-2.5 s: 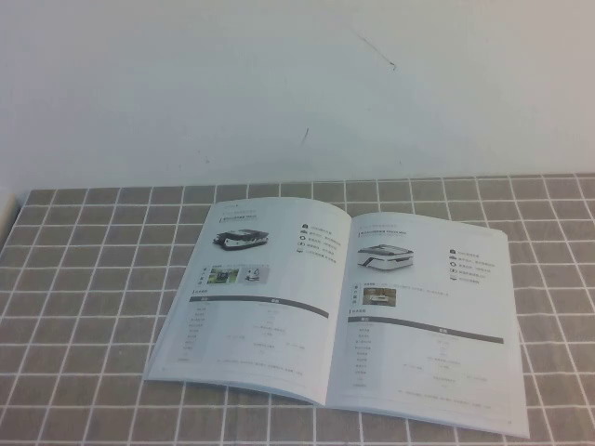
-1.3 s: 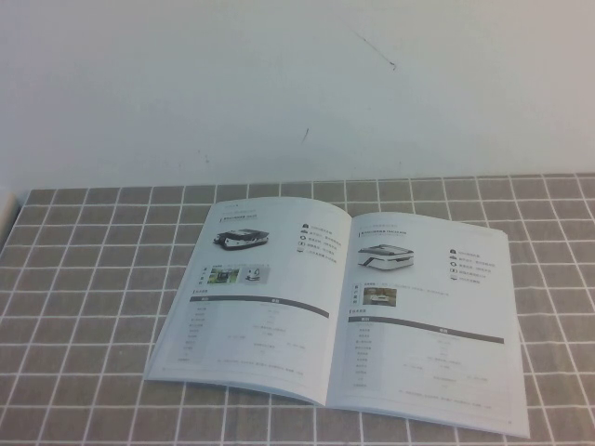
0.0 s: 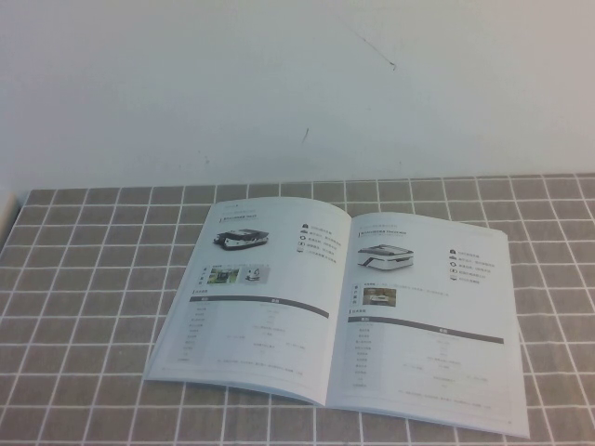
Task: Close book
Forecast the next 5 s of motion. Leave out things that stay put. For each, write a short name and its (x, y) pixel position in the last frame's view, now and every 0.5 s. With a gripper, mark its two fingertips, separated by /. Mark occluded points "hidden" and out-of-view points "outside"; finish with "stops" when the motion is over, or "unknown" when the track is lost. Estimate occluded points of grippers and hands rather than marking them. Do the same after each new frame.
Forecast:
white product catalog book: (340, 311) (340, 311) (340, 311) (340, 311) (340, 311) (340, 311) (340, 311) (340, 311) (340, 311) (340, 311) (362, 307)
left gripper: outside outside outside outside outside (123, 288)/(123, 301) (161, 283)/(161, 295) (177, 268)/(177, 278) (183, 269)/(182, 279) (189, 273)/(188, 282) (231, 282)/(230, 291)
right gripper: outside outside outside outside outside (583, 251)/(586, 263) (496, 293)/(500, 304) (472, 339)/(477, 350) (470, 350)/(476, 361) stops

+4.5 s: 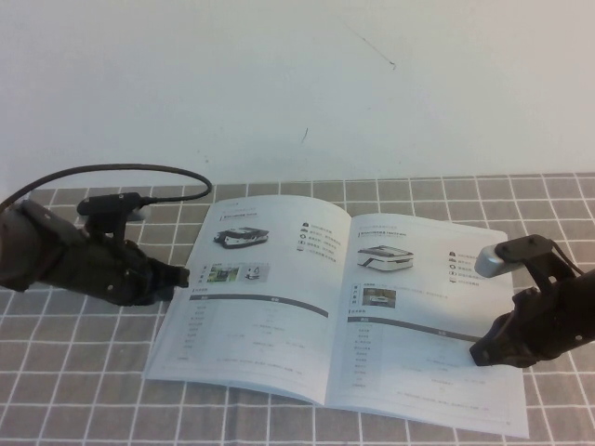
white product catalog book: (340, 311) (362, 307) (406, 304) (427, 302) (430, 314) (430, 324) stops
left gripper: (189, 273)/(188, 282) (231, 282)/(230, 291) (303, 270)/(302, 280) (341, 220)/(341, 229) (295, 183)/(293, 194) (217, 160)/(212, 173) outside outside outside outside outside
right gripper: (470, 350)/(476, 361) (470, 350)/(476, 361) (470, 350)/(476, 361) (488, 343)/(494, 355) (540, 308)/(547, 320) (581, 271)/(587, 282) outside outside outside outside outside

